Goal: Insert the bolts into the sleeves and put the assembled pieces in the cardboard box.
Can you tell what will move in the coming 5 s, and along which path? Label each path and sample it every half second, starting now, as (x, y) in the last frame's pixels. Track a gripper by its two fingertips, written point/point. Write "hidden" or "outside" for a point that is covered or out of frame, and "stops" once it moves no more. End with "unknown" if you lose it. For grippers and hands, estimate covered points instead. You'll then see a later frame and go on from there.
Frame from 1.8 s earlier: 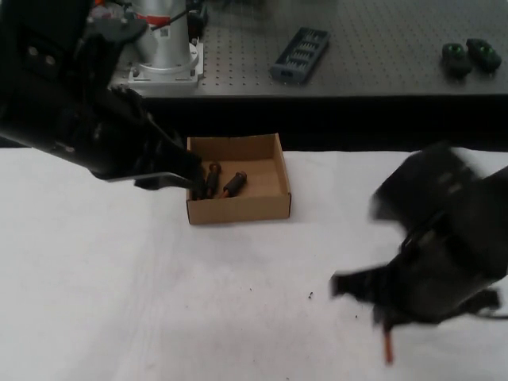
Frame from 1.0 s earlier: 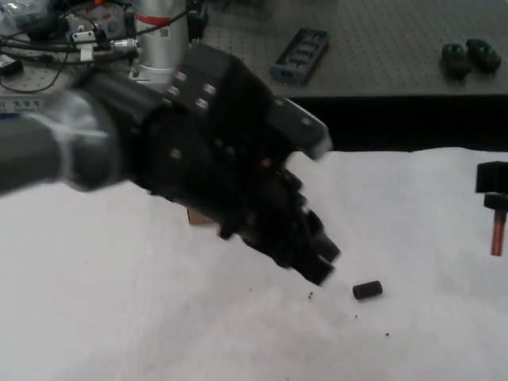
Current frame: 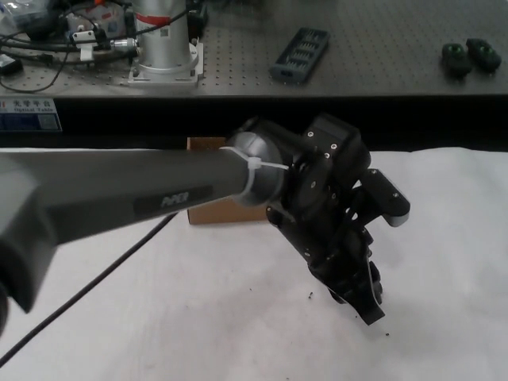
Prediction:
copper bolt: hidden hidden hidden hidden hidden hidden hidden hidden hidden (405, 204) (365, 249)
black sleeve: (367, 290) (367, 290) (367, 290) (367, 290) (367, 290) (367, 290) (367, 290) hidden hidden (277, 264) (298, 322)
robot's left gripper: (368, 279)/(378, 294) (364, 278)/(375, 296) (363, 288)/(374, 306) (370, 276)/(383, 292) (364, 278)/(379, 292) (365, 280)/(380, 290) (367, 286)/(379, 293) (375, 173)/(388, 178) (314, 168)/(328, 174) (253, 294)/(266, 297) (295, 332)/(309, 340)
robot's right gripper: outside outside outside outside outside outside outside outside (481, 131)/(485, 132) (382, 215)/(384, 216) (362, 239)/(363, 239)

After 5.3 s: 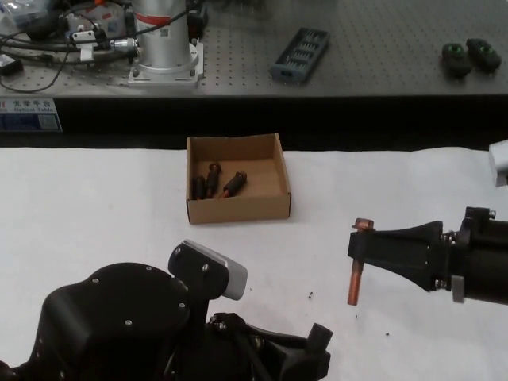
copper bolt: (359, 260) (356, 300) (356, 301) (356, 303) (356, 307) (356, 310) (358, 309) (360, 321) (361, 330) (360, 326) (360, 321)
black sleeve: (317, 341) (340, 346) (338, 362) (340, 371) (343, 369) (343, 369) (343, 371) (343, 376) (346, 379) (353, 379) (354, 378)
robot's left gripper: (308, 346)/(322, 355) (331, 351)/(344, 362) (327, 379)/outside (333, 371)/outside (333, 373)/outside (333, 374)/outside (333, 374)/outside (337, 369)/(349, 377) outside outside (341, 378)/outside
robot's right gripper: (358, 243)/(360, 244) (354, 283)/(355, 283) (354, 283)/(355, 283) (354, 285)/(355, 285) (353, 290)/(354, 291) (353, 293)/(354, 293) (355, 292)/(355, 293) (358, 312)/(358, 312) (358, 310)/(358, 310) (357, 308)/(357, 308) (357, 305)/(357, 305)

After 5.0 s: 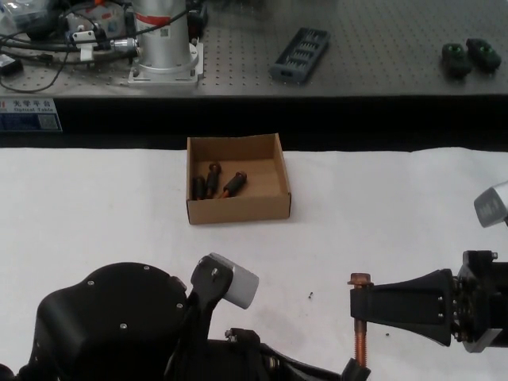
copper bolt: (360, 321) (362, 299) (356, 306) (357, 319) (335, 325) (286, 232) (245, 160) (234, 172) (229, 180) (227, 186) (225, 188)
black sleeve: (354, 378) (356, 355) (364, 347) (363, 343) (332, 315) (285, 224) (245, 154) (235, 168) (230, 177) (227, 184) (225, 187)
copper bolt with black sleeve: (233, 186) (233, 186) (233, 186) (233, 186) (233, 186) (233, 186) (233, 186) (234, 186) (239, 187) (245, 188) (247, 189)
robot's left gripper: (341, 378)/outside (350, 357)/(362, 362) (363, 351)/(375, 356) (363, 344)/(375, 353) (330, 312)/(342, 318) (284, 217)/(296, 222) (239, 148)/(248, 152) (237, 163)/(245, 167) (219, 158)/(236, 166) (206, 171)/(224, 177) (194, 260)/(205, 264)
robot's right gripper: (357, 305)/(357, 305) (356, 286)/(356, 286) (348, 293)/(348, 293) (351, 308)/(349, 308) (376, 297)/(375, 301) (363, 351)/(366, 354) outside outside outside (349, 349)/(351, 349) (328, 330)/(331, 330)

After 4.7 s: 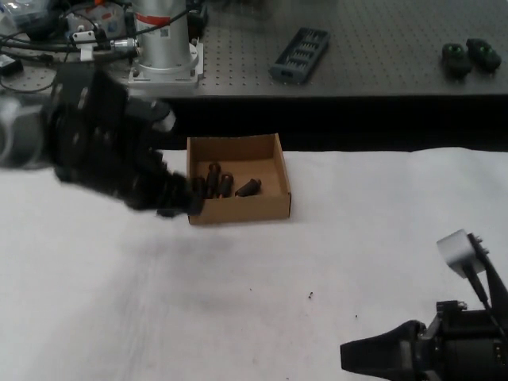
robot's left gripper: (185, 192)/(202, 198) (215, 284)/(223, 286) (232, 316)/(233, 317) (238, 325)/(239, 325) stops
robot's right gripper: (350, 354)/(353, 355) (319, 323)/(320, 323) (324, 319)/(326, 319) (323, 316)/(324, 316) (322, 306)/(324, 307) stops

